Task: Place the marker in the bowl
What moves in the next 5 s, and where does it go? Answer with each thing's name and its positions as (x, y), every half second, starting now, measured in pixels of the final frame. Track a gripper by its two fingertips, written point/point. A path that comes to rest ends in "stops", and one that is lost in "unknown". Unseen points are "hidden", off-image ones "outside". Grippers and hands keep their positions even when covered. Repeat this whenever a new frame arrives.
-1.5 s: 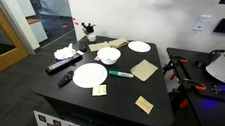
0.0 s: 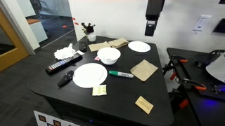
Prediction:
green-capped marker: (121, 74) (121, 74) (121, 74) (121, 74) (121, 74) (121, 74) (121, 74) (121, 74) (121, 75) (119, 73) (114, 62)
gripper: (151, 30)/(148, 35) (149, 44)/(147, 52) (141, 49)/(141, 58) (138, 50)/(139, 60) (135, 54)/(135, 64) (130, 61)/(130, 71) (126, 65)/(124, 76) (123, 68)/(120, 78) (120, 73)/(118, 78) (118, 74)/(118, 77) (112, 66)/(112, 69)

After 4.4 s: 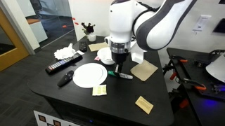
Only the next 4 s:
green-capped marker: (120, 75) (115, 64) (110, 54) (110, 45) (108, 45) (107, 50) (106, 55) stops
gripper: (119, 74)/(118, 77) (114, 69)/(113, 72) (109, 53)/(108, 56) (109, 44)/(108, 46) (107, 45)/(106, 46) (103, 47)/(102, 49) (103, 48)/(99, 53) (102, 41)/(96, 49) (104, 37)/(97, 44)

